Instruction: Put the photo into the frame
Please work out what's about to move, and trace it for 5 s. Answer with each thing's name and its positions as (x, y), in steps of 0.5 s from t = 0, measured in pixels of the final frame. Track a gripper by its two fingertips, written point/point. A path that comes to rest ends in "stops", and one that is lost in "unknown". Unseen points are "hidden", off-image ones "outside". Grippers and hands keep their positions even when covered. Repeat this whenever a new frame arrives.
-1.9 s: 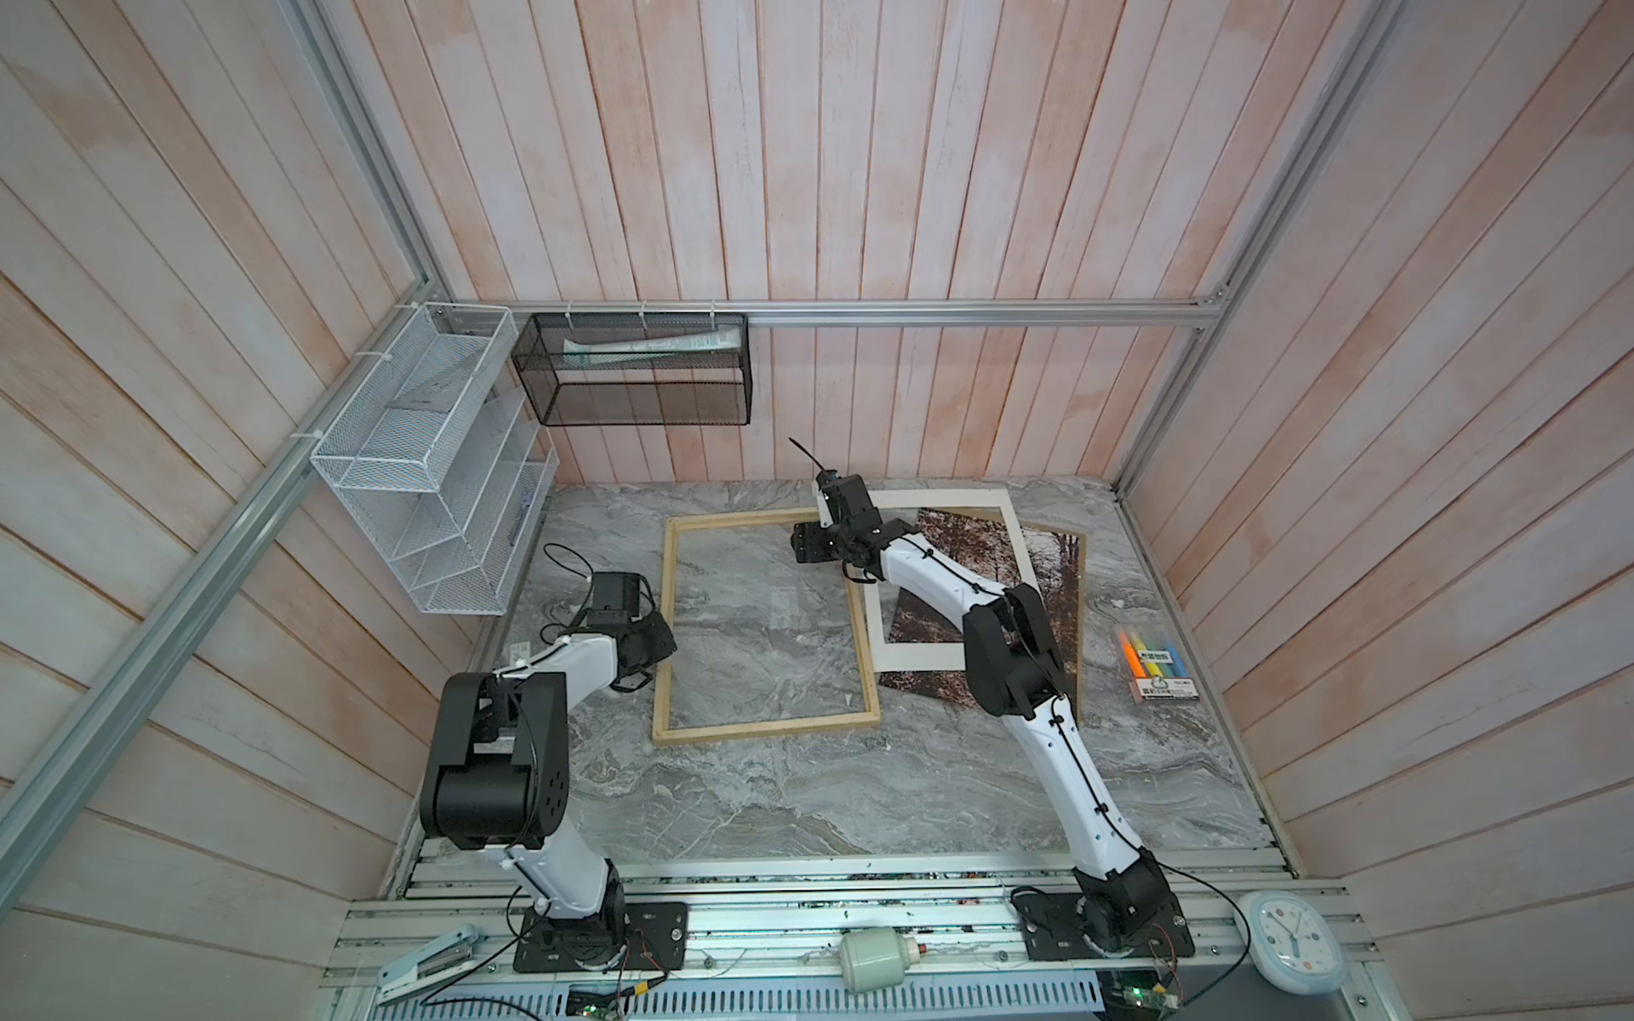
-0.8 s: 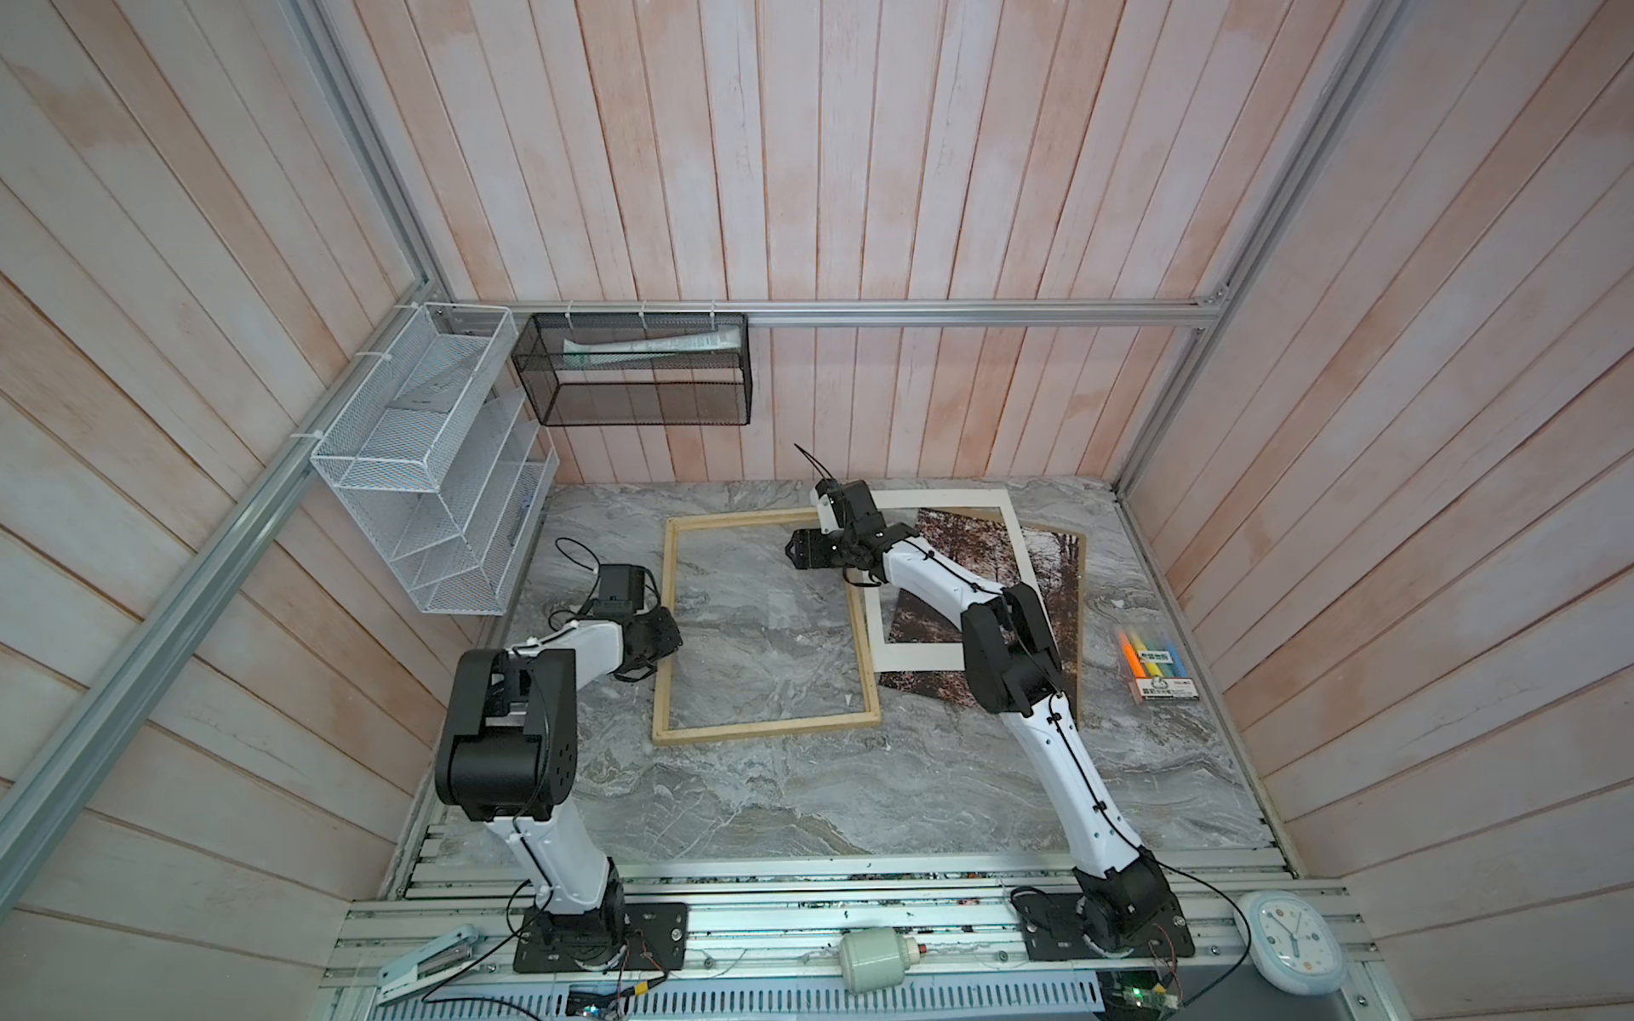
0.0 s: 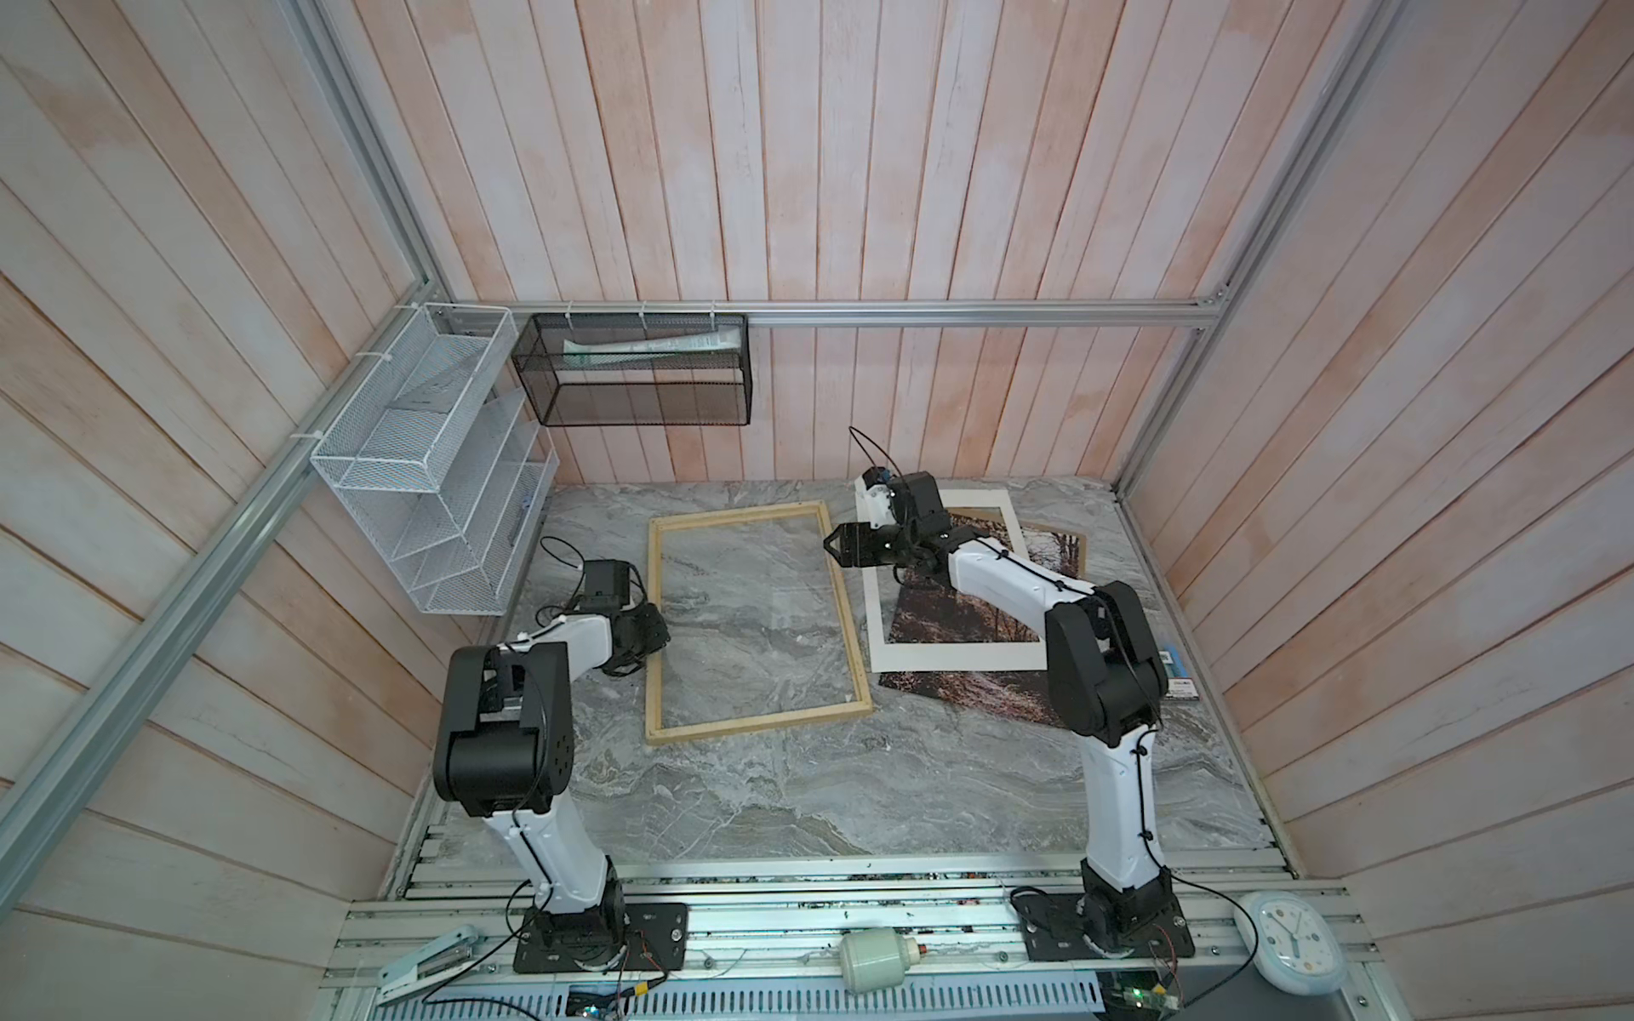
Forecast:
robot's left gripper: (645, 642)/(659, 635) (646, 626)/(663, 617) (713, 610)/(731, 604) (803, 612)/(820, 609) (851, 620)/(868, 619) stops
robot's right gripper: (825, 543)/(858, 540) (910, 574)/(948, 576) (954, 615)/(993, 621) (923, 618)/(953, 622) (926, 619)/(957, 624) (936, 616)/(969, 622) (988, 610)/(1028, 622) (1015, 609)/(1053, 625) (1022, 605)/(1056, 622) (1014, 606)/(1039, 623) (1010, 609)/(1031, 626)

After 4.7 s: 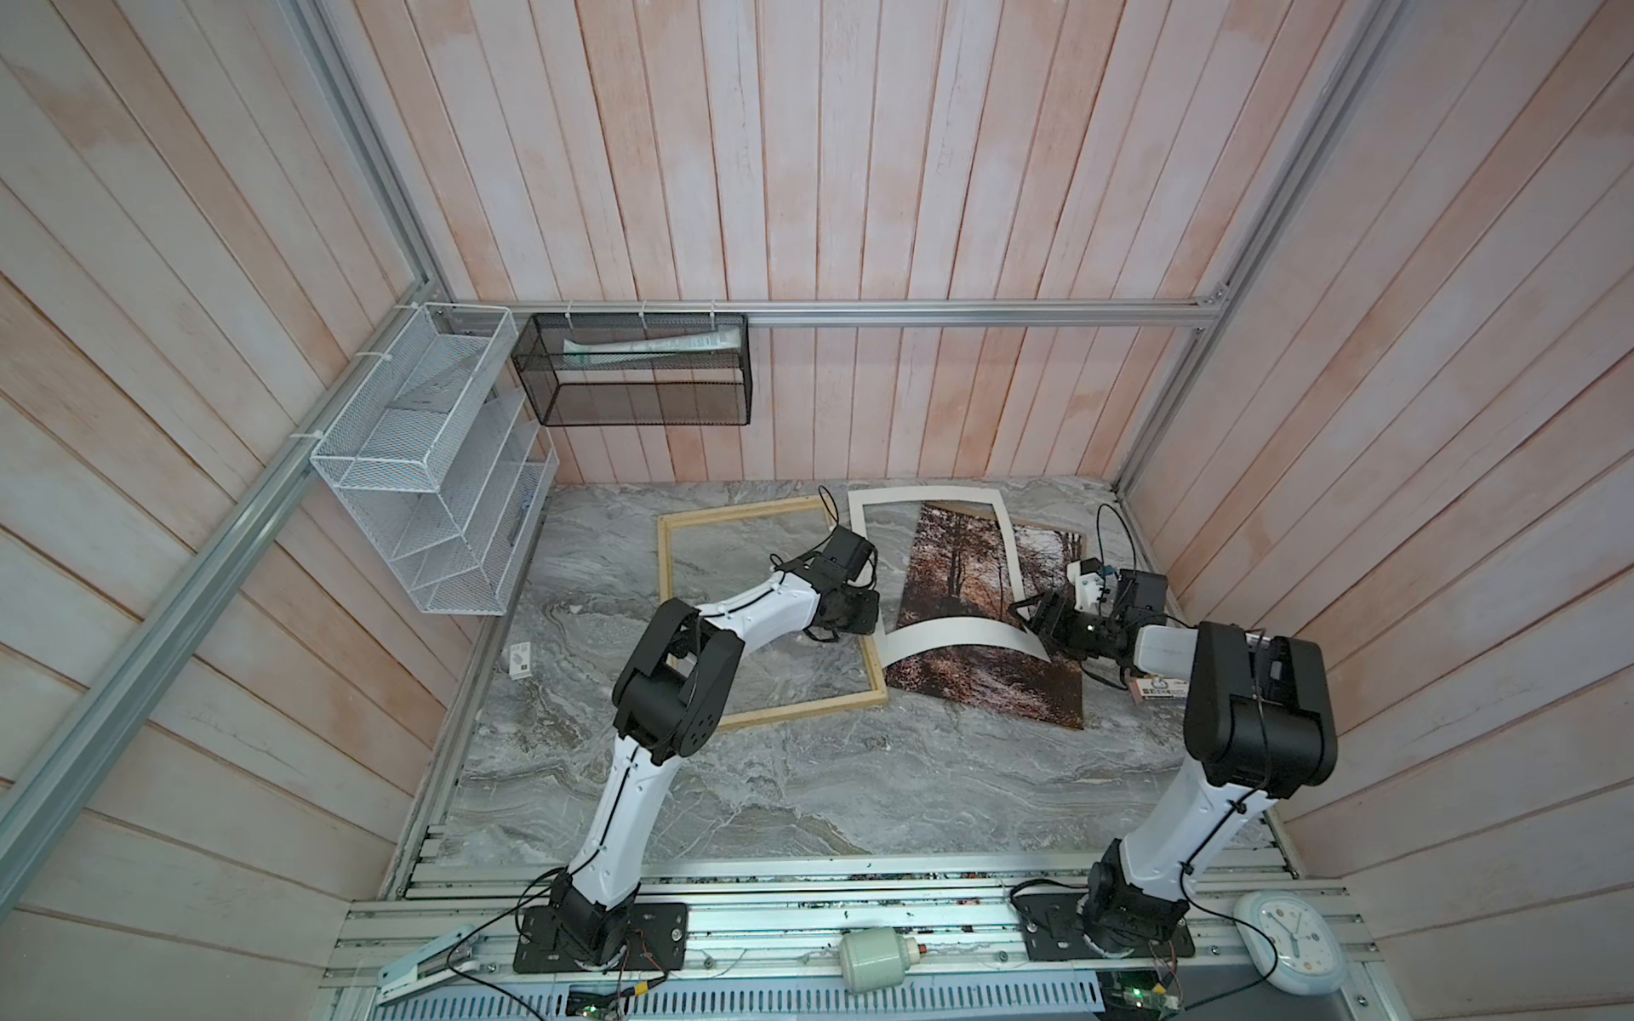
robot's left gripper: (855, 619)/(874, 621) (848, 627)/(866, 630) (884, 627)/(904, 637) (932, 639)/(949, 657) (926, 636)/(943, 657) (926, 617)/(942, 635) (933, 619)/(939, 626) (932, 619)/(936, 623) (924, 636)/(928, 640) stops
robot's right gripper: (1011, 608)/(1034, 626) (1011, 606)/(1033, 623) (1013, 602)/(1035, 619) (1014, 600)/(1036, 617) (1016, 601)/(1038, 618) (1022, 600)/(1045, 617) (1031, 597)/(1055, 614) (1032, 595)/(1053, 614) (1023, 597)/(1038, 618) (1027, 582)/(1035, 595) (1027, 583)/(1029, 587)

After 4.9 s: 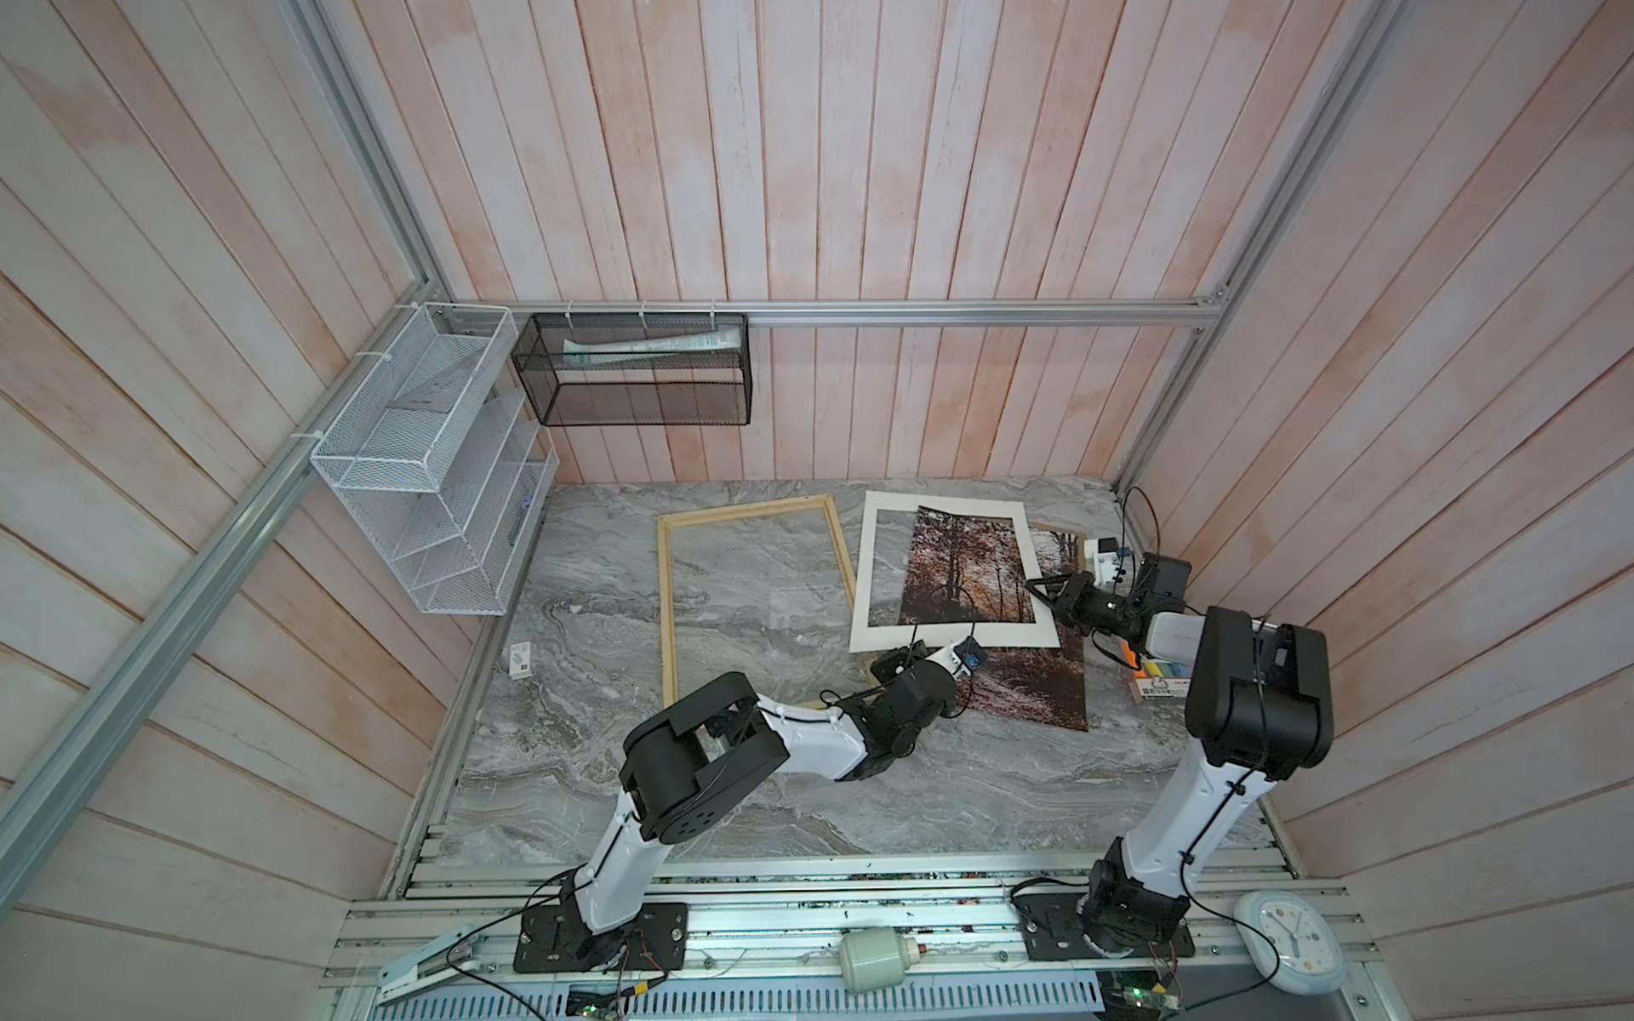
robot's left gripper: (920, 643)/(925, 649) (909, 637)/(928, 659) (820, 542)/(853, 553) (805, 606)/(832, 607) (826, 613)/(850, 612) (833, 603)/(856, 602) (834, 601)/(857, 600) (841, 594)/(862, 594) (844, 596)/(862, 596) stops
robot's right gripper: (1027, 584)/(1030, 589) (1026, 574)/(1026, 575) (1014, 564)/(1015, 564) (1005, 550)/(1005, 550) (1002, 563)/(1002, 564) (1001, 572)/(1002, 573) stops

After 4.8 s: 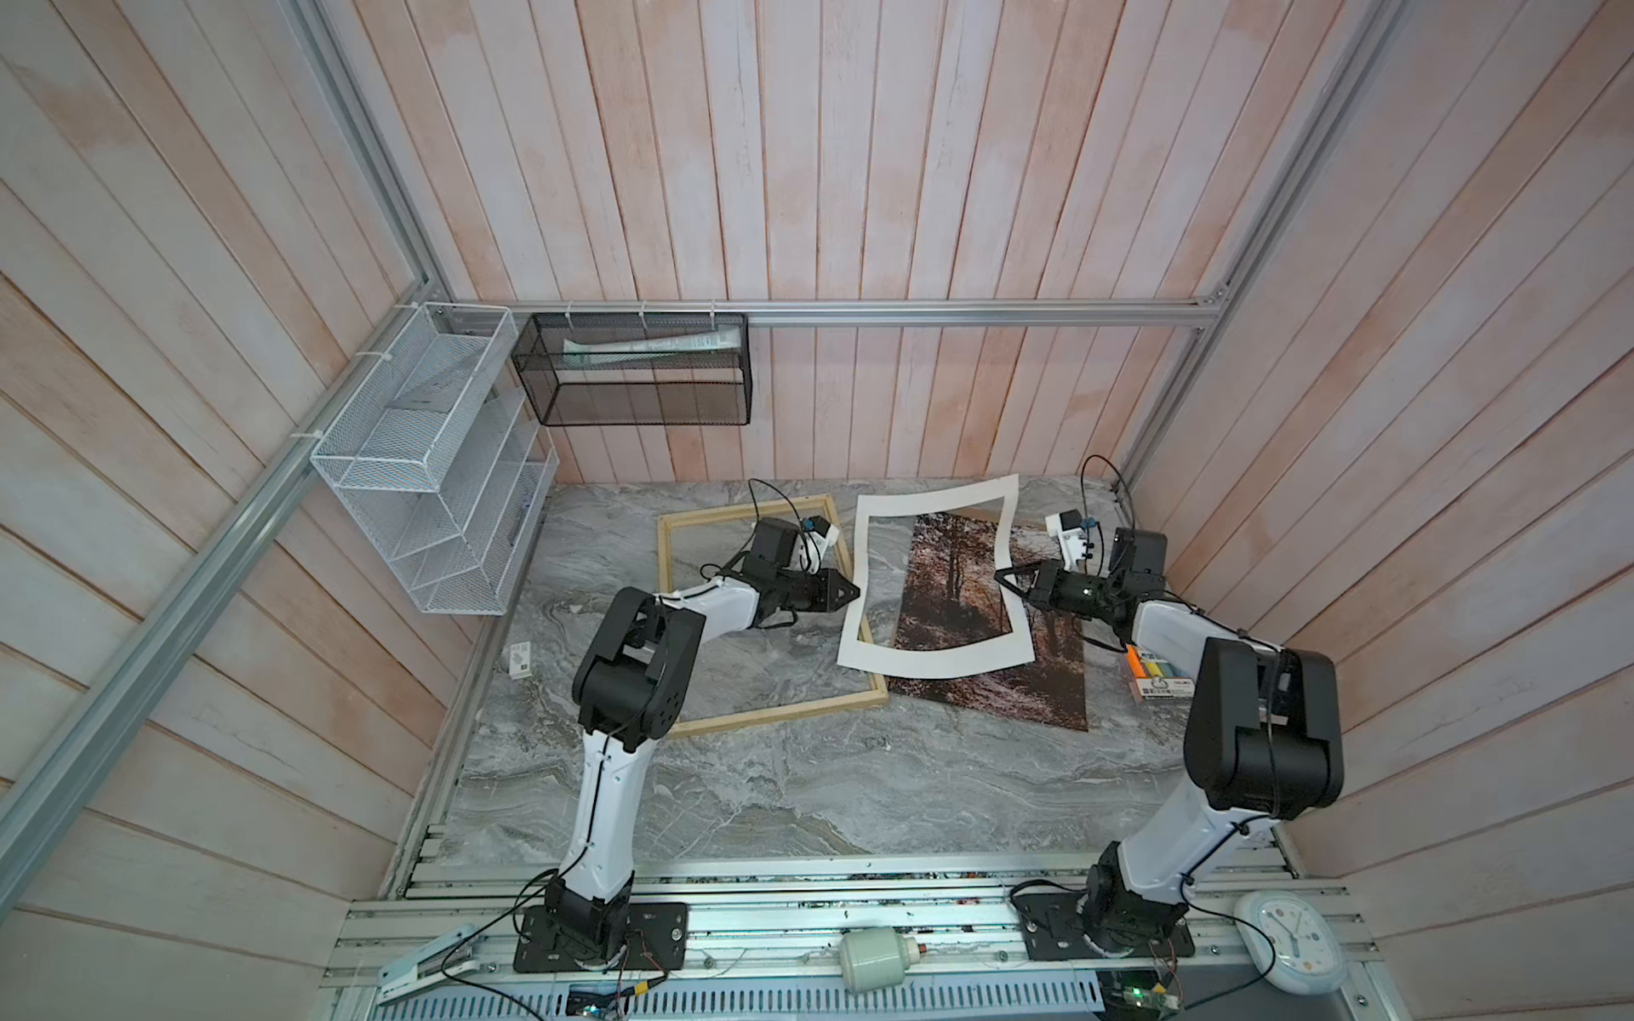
white mat board: (932, 582) (929, 582) (920, 583) (879, 583) (832, 586) (809, 593) (795, 594) (778, 596) (766, 602) stops
robot's left gripper: (853, 593)/(860, 593) (855, 592)/(856, 592) (845, 597)/(846, 597) (805, 613)/(805, 613) (744, 628)/(750, 627) (659, 626)/(683, 613) (639, 618)/(663, 603) stops
robot's right gripper: (996, 575)/(997, 575) (993, 575)/(994, 576) (989, 572)/(990, 573) (954, 575)/(955, 576) (904, 577)/(905, 577) (877, 585)/(878, 586) (862, 582)/(862, 582) (848, 590)/(849, 590) (833, 598)/(836, 599) (830, 606)/(850, 609) (839, 599)/(862, 600)

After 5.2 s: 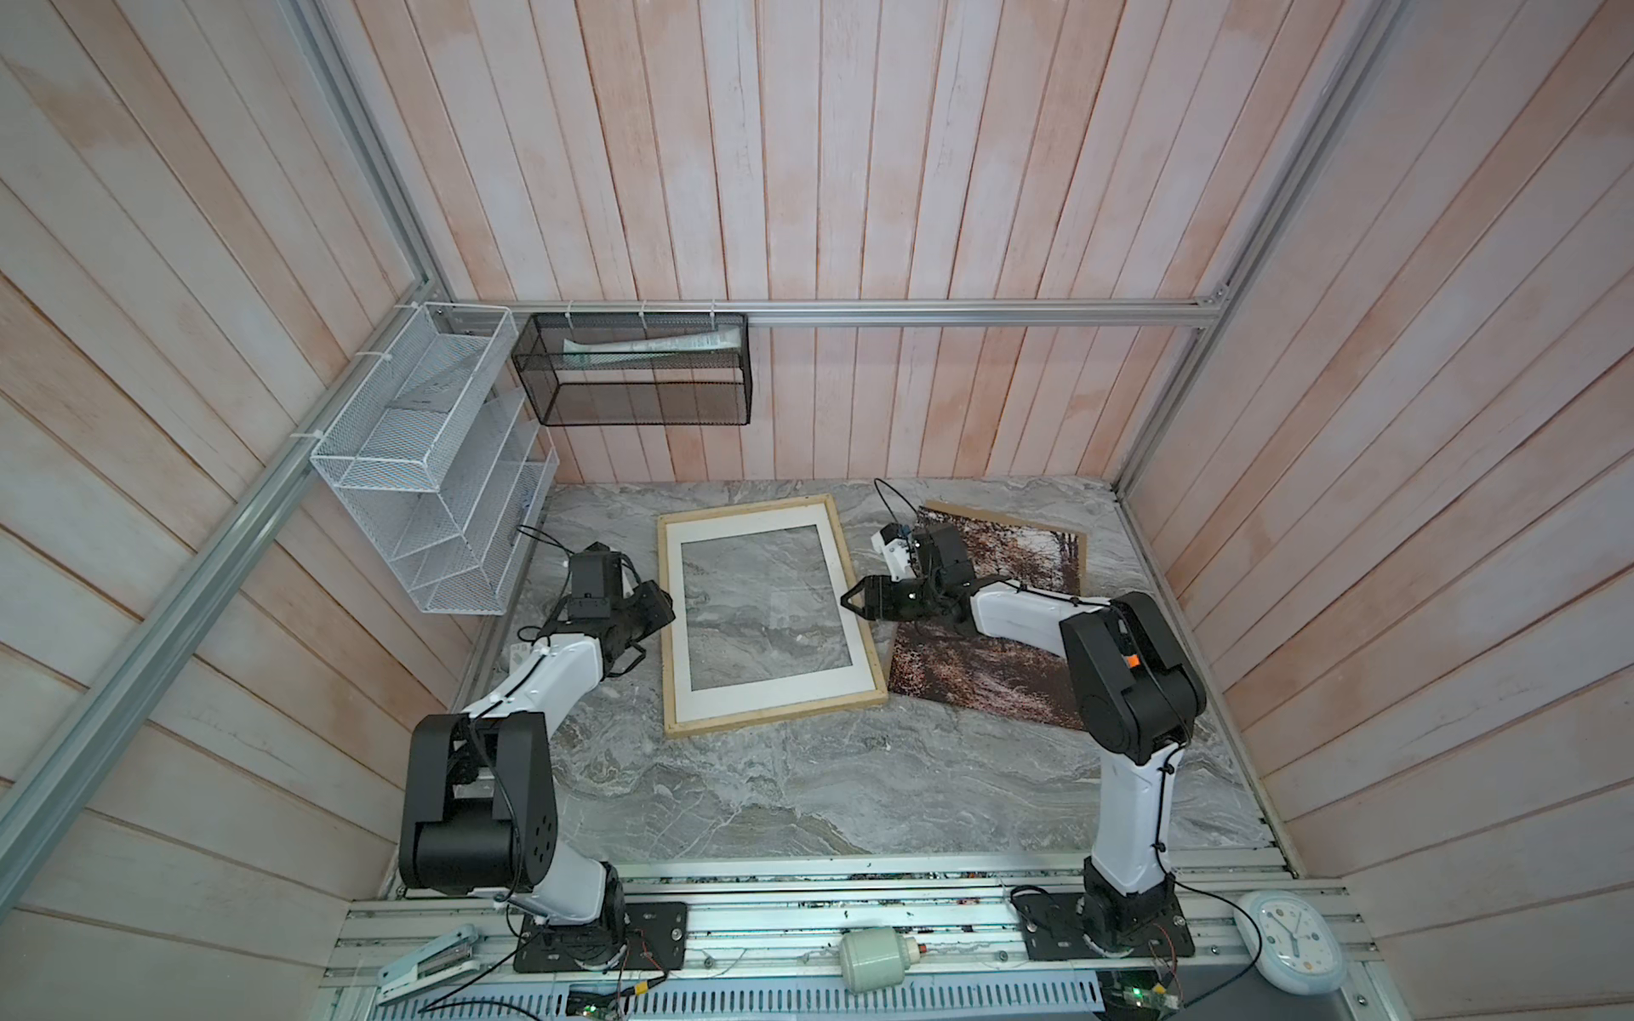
robot's left gripper: (646, 614)/(670, 600) (658, 619)/(681, 605) (659, 636)/(681, 622) (661, 633)/(683, 620) (659, 613)/(679, 601) (670, 597)/(692, 585) (766, 559)/(790, 554) (878, 600)/(902, 600) (890, 626)/(913, 627) stops
robot's right gripper: (842, 601)/(863, 602) (849, 606)/(871, 607) (851, 623)/(869, 624) (853, 634)/(868, 635) (846, 643)/(859, 644) (862, 617)/(882, 617) (969, 613)/(1001, 622) (1056, 632)/(1093, 652) (1075, 656)/(1109, 678) (1066, 653)/(1095, 674) (1058, 651)/(1083, 670)

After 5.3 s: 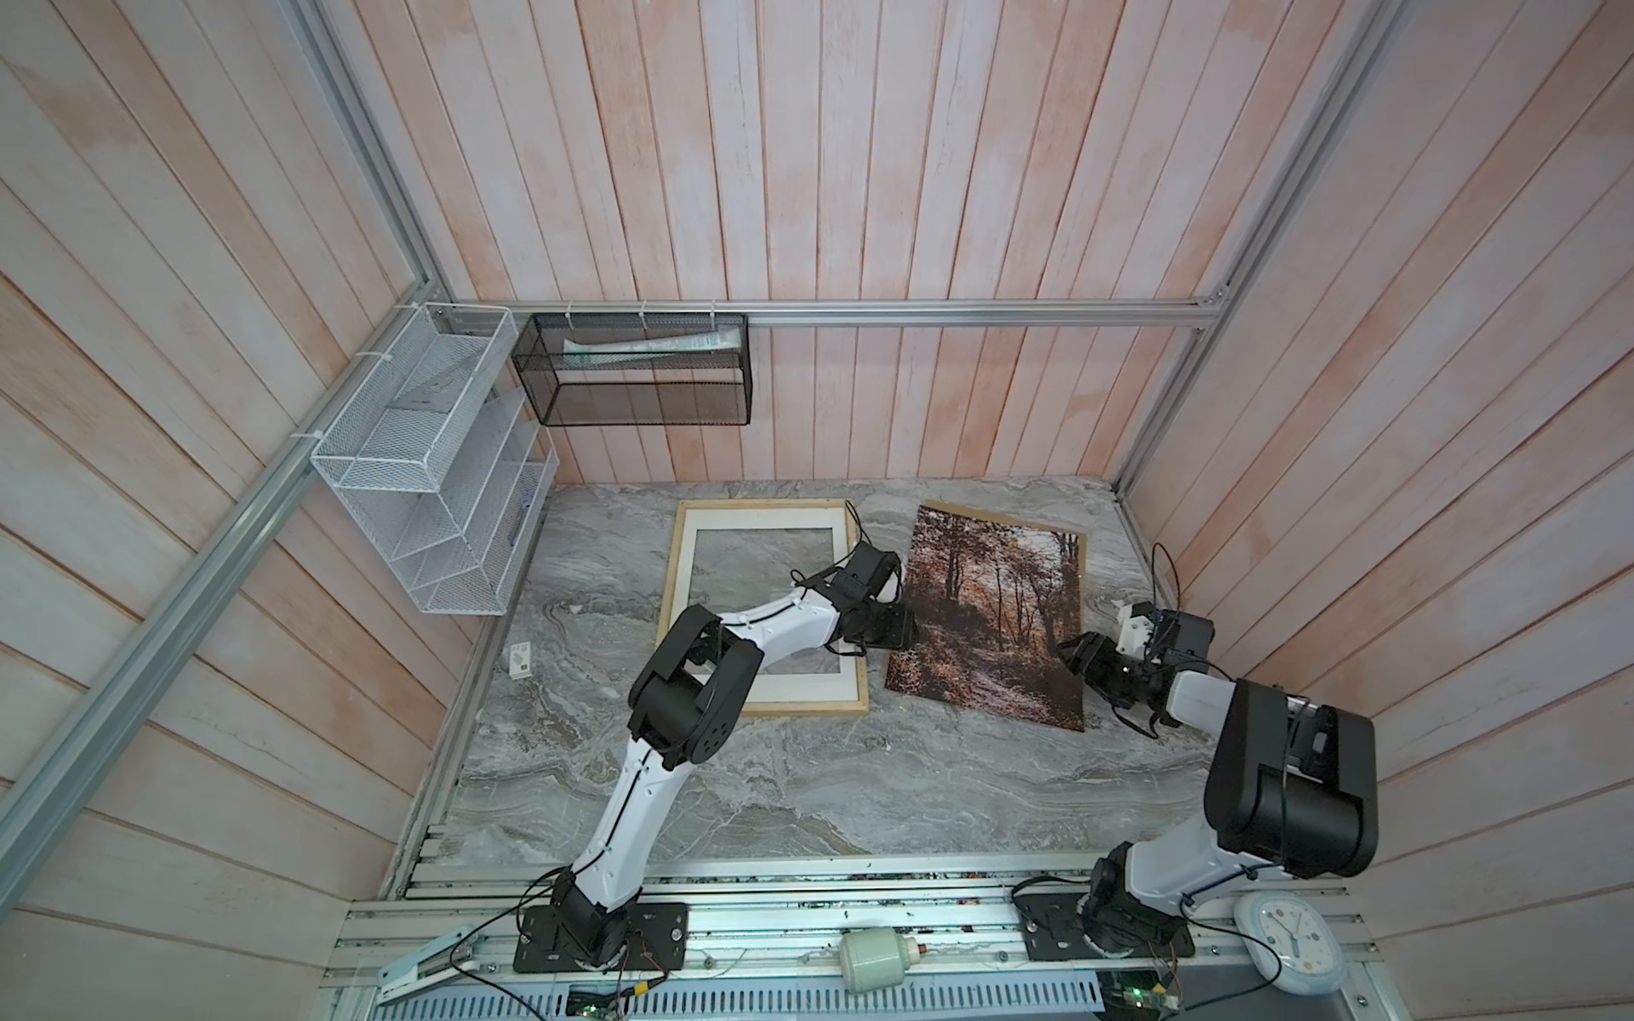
autumn forest photo: (991, 615) (993, 613) (993, 611) (992, 609) (983, 597) (959, 588) (935, 592) (922, 598) (916, 603) stops
robot's left gripper: (895, 636)/(918, 637) (897, 636)/(921, 637) (898, 636)/(921, 638) (896, 633)/(920, 635) (899, 609)/(925, 613) (923, 550)/(953, 555) (957, 493)/(993, 498) (931, 513)/(968, 517) (927, 518)/(960, 522) (926, 522)/(937, 523) (928, 533)/(929, 533)
robot's right gripper: (1058, 649)/(1081, 668) (1056, 636)/(1076, 654) (1057, 640)/(1067, 650) (1070, 637)/(1072, 638) (1061, 619)/(1061, 619) (1020, 592)/(1020, 592) (976, 587)/(976, 587) (957, 590)/(957, 590) (947, 592)/(948, 592) (938, 593)/(943, 593) (941, 585)/(967, 582)

